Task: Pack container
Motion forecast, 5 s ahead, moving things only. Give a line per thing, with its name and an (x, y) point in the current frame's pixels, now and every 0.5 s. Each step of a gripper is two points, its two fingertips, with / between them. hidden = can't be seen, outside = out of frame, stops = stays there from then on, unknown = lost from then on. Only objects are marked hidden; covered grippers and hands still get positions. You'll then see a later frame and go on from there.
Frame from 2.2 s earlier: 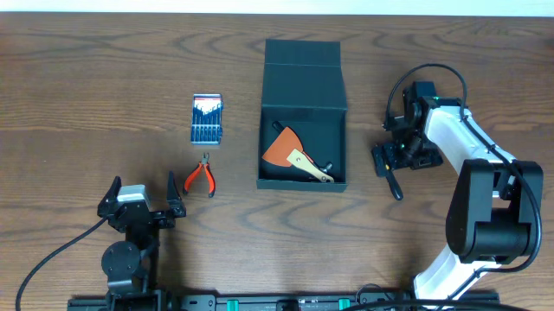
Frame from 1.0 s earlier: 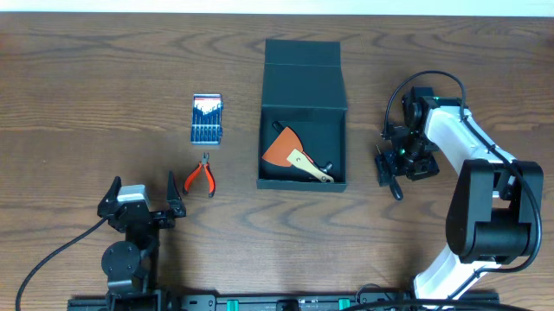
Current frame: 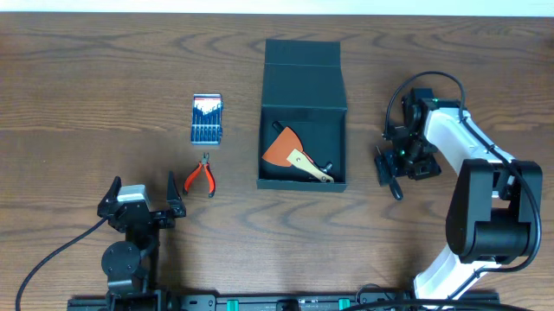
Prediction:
right gripper: (381, 172)/(426, 164) (381, 175)/(426, 168) (380, 173)/(425, 167) (378, 171)/(423, 164) (375, 168)/(420, 160) (370, 170)/(413, 160) (373, 174)/(417, 165) (378, 179)/(422, 170) (383, 183)/(428, 176) (388, 180)/(415, 175) (392, 177)/(403, 174)

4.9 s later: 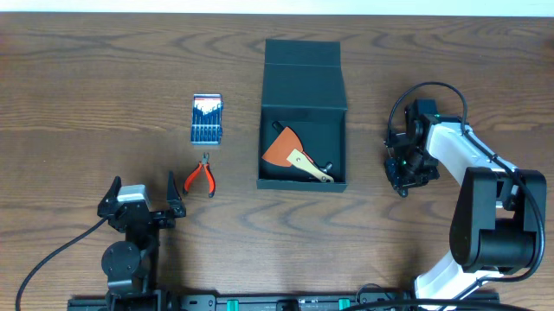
black and yellow screwdriver: (396, 173) (390, 168) (387, 134) (362, 128) (334, 131) (322, 136) (324, 138) (324, 149) (323, 153) stops
right gripper: (393, 178)/(404, 175) (387, 172)/(398, 169) (385, 139)/(396, 135) (359, 134)/(370, 130) (330, 137)/(342, 133) (317, 141)/(329, 138) (318, 141)/(331, 140) (319, 151)/(331, 150) (318, 156)/(330, 155) (316, 131)/(351, 131) (370, 88)/(414, 94)

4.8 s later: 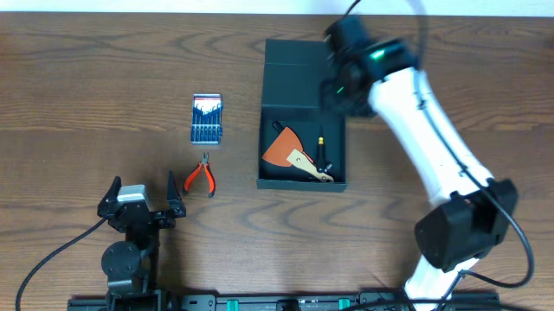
left gripper: (118, 177)/(171, 172) (118, 177)/(171, 172) (118, 177)/(171, 172) (120, 172)/(175, 168) (122, 137)/(177, 135) (138, 114)/(192, 111) (155, 111)/(206, 109) (165, 109)/(213, 108) (174, 108)/(219, 108) (181, 106)/(225, 106) (184, 111)/(227, 111)
right gripper: (324, 98)/(367, 98) (439, 74)/(484, 88) (445, 76)/(489, 93) stops

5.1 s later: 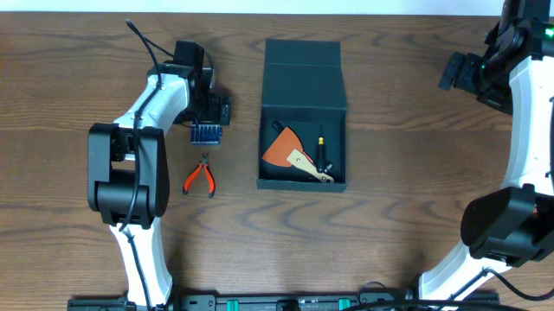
blue precision screwdriver set: (206, 119) (206, 119) (206, 119) (206, 119) (209, 121) (209, 121) (202, 122) (235, 117) (268, 113) (297, 115) (302, 147)
left gripper: (184, 112)/(228, 112) (184, 112)/(227, 112) (183, 113)/(226, 113) (190, 113)/(233, 116) (192, 113)/(231, 116) (193, 113)/(227, 115) (186, 113)/(221, 116) (219, 107)/(246, 121) (251, 101)/(271, 127) (281, 102)/(294, 136) (293, 130)/(300, 161)

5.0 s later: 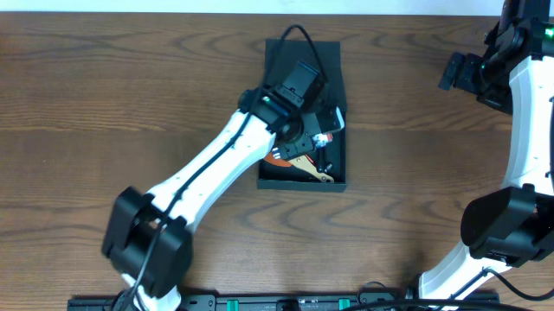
blue precision screwdriver set: (302, 147) (301, 158) (297, 161) (292, 158) stops
left gripper: (293, 130)/(300, 161) (297, 141)/(300, 171) (297, 143)/(299, 176) (295, 137)/(299, 174) (273, 97)/(289, 134) (191, 102)/(237, 117) (173, 137)/(218, 138) (182, 164)/(225, 157) (190, 174)/(232, 160) (194, 177)/(234, 161) (194, 178)/(233, 162)

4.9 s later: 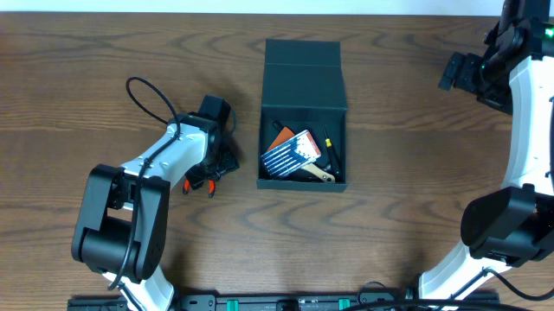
red-handled pliers: (200, 176) (202, 176) (203, 175) (203, 175) (206, 173) hidden (232, 112) (289, 131) hidden hidden hidden
left gripper: (194, 178)/(234, 162) (195, 176)/(231, 162) (196, 175)/(229, 162) (197, 175)/(229, 162) (198, 175)/(230, 161) (196, 138)/(226, 126) (222, 126)/(253, 128) (273, 141)/(299, 149) (289, 151)/(313, 162) (292, 154)/(316, 163) (295, 156)/(319, 165)

